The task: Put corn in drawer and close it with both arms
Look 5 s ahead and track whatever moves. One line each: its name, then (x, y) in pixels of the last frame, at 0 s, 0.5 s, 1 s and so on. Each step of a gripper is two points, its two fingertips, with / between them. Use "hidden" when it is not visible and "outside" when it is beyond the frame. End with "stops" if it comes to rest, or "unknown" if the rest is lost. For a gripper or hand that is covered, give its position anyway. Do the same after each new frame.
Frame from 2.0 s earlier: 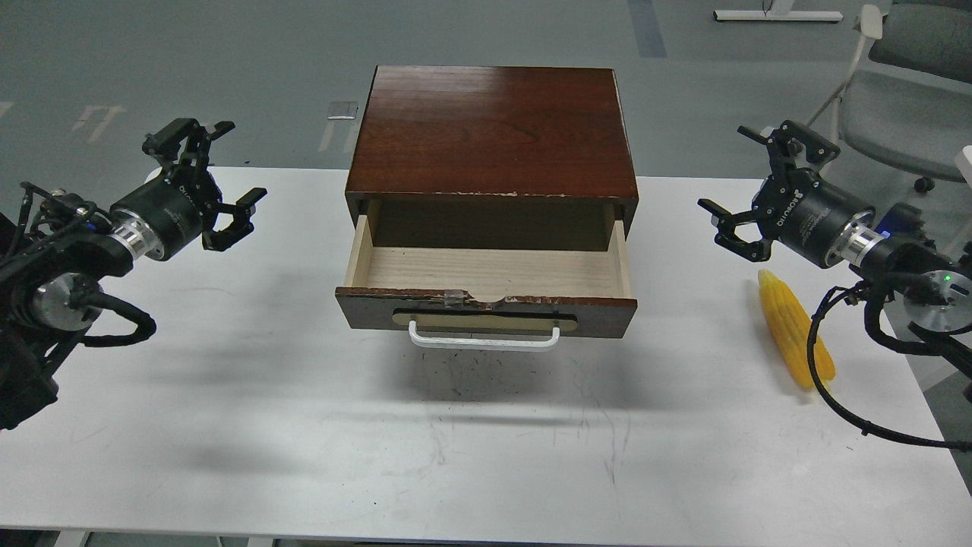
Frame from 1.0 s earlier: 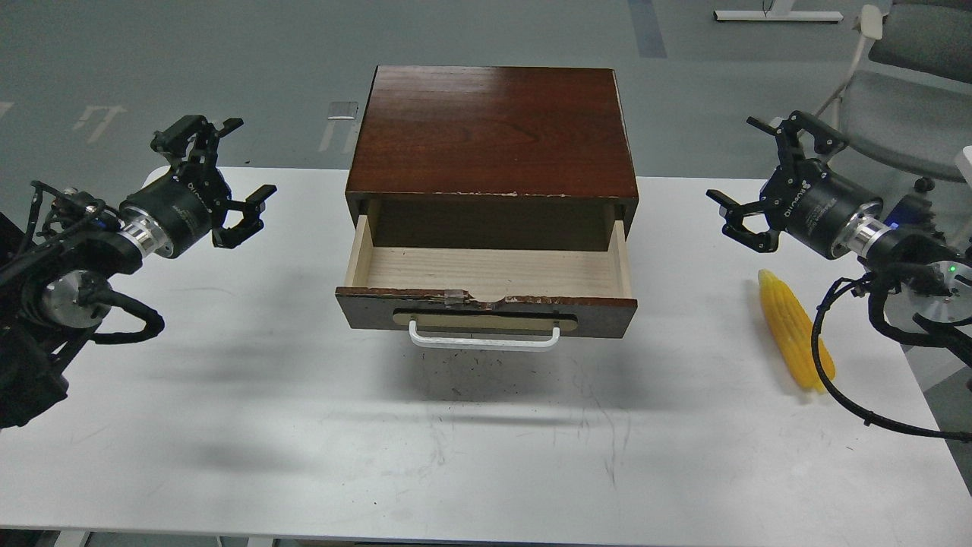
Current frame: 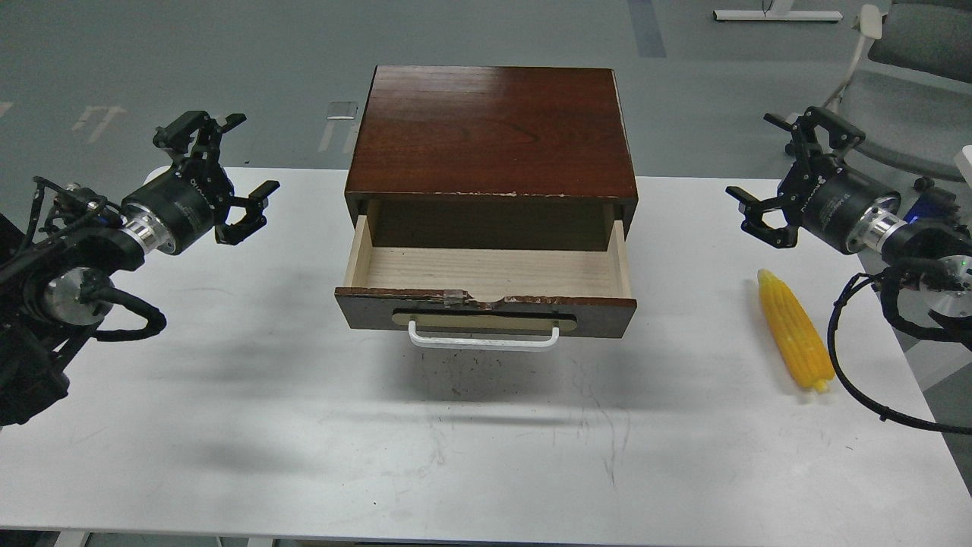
yellow corn cob: (796, 330) (796, 330) (796, 330) (796, 330) (789, 322) (728, 275) (574, 167) (507, 186) (499, 239) (493, 266) (495, 278)
robot's left gripper: (233, 111)/(268, 172) (236, 110)/(271, 171) (240, 114)/(274, 175) (236, 117)/(269, 177) (229, 107)/(266, 166) (236, 110)/(272, 170) (233, 110)/(270, 169) (224, 119)/(260, 177) (218, 125)/(255, 183) stops
robot's right gripper: (770, 118)/(733, 184) (761, 125)/(731, 190) (790, 216)/(840, 230) (776, 294)/(831, 294) (777, 329)/(782, 329) (754, 258)/(754, 258) (605, 69)/(605, 69) (502, 209)/(502, 209) (498, 262)/(502, 235) (498, 292)/(509, 220) (473, 260)/(492, 189)

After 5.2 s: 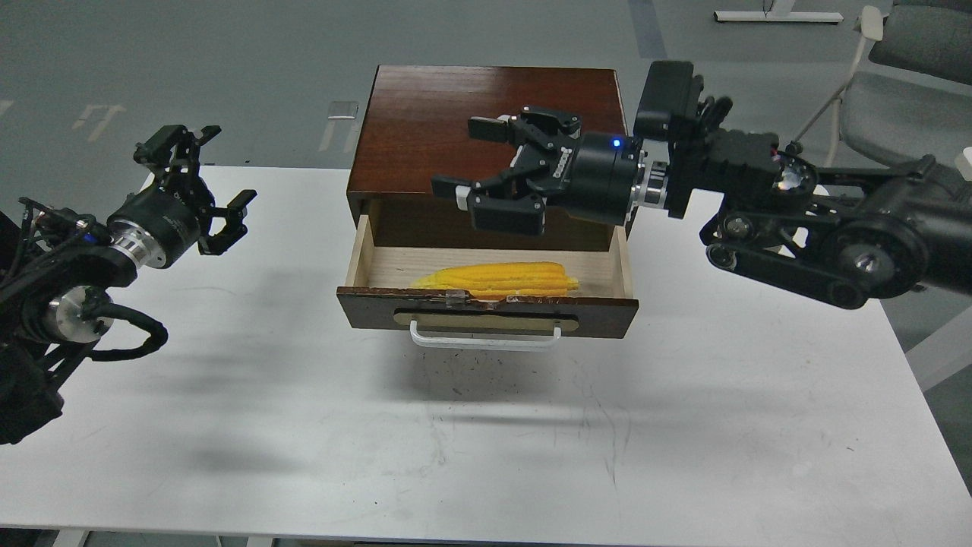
robot's left gripper: (206, 124)/(243, 182) (151, 105)/(188, 166) (212, 6)/(180, 4) (429, 272)/(429, 272) (485, 374)/(485, 374) (483, 387)/(483, 387) (469, 373)/(469, 373) (457, 352)/(457, 352) (446, 362)/(446, 362) stops
robot's right gripper: (433, 148)/(472, 112) (706, 33)/(685, 110) (810, 96)/(760, 159) (828, 145)/(781, 202) (839, 169)/(794, 224) (843, 186)/(803, 240) (844, 186)/(804, 241) (842, 185)/(802, 241) stops

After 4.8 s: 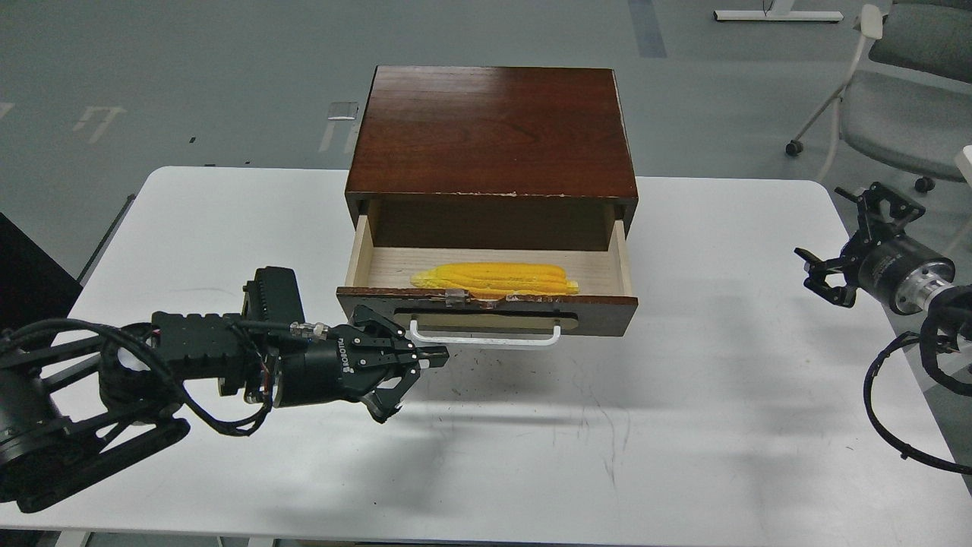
yellow corn cob: (498, 280) (498, 280) (498, 275) (496, 247) (495, 239) (496, 237) hidden hidden hidden hidden hidden
wooden drawer with white handle: (489, 277) (489, 277) (491, 272) (488, 259) (488, 245) (490, 239) (489, 227) (489, 222) (489, 217) stops
robot's left gripper: (447, 359)/(447, 359) (450, 358)/(450, 358) (458, 349)/(458, 349) (454, 325)/(454, 325) (459, 308)/(459, 308) (461, 297)/(461, 297) (473, 276)/(473, 276) (475, 268)/(475, 268) (479, 260)/(479, 260) (478, 254)/(478, 254) (479, 251)/(479, 251)

